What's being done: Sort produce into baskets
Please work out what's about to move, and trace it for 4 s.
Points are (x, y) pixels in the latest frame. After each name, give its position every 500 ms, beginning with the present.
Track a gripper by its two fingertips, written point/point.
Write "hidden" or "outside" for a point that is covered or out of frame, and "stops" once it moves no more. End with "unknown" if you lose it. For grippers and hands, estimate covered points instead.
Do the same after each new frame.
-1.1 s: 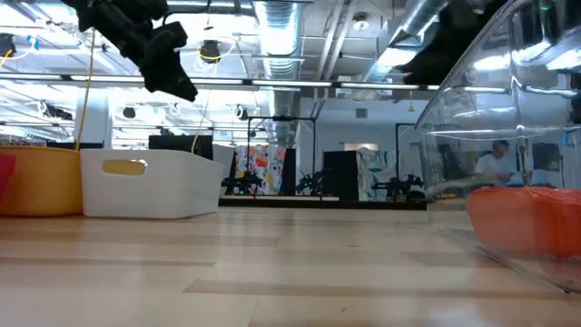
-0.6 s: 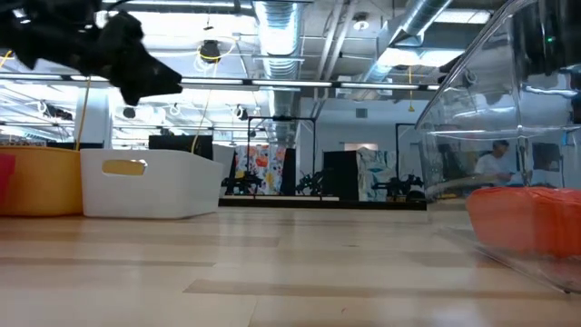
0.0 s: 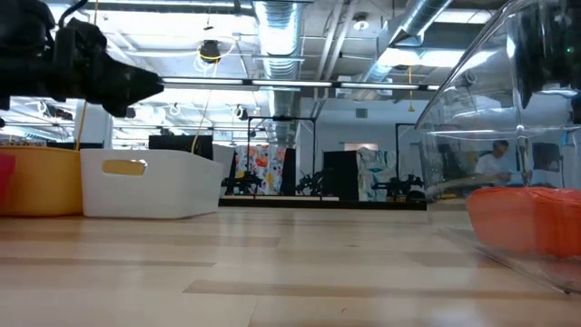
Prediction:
robot's left gripper: (162, 88)/(157, 79) (162, 89)/(156, 81) (162, 91)/(157, 85) (165, 106)/(160, 101) (165, 106)/(160, 102) (165, 106)/(161, 103) (165, 107)/(161, 103) (165, 107)/(161, 103) (165, 102)/(160, 98)
robot's right gripper: (455, 76)/(453, 89) (458, 94)/(456, 105) (448, 112)/(447, 122) (448, 114)/(447, 123) (442, 107)/(441, 116) (440, 116)/(439, 125) stops

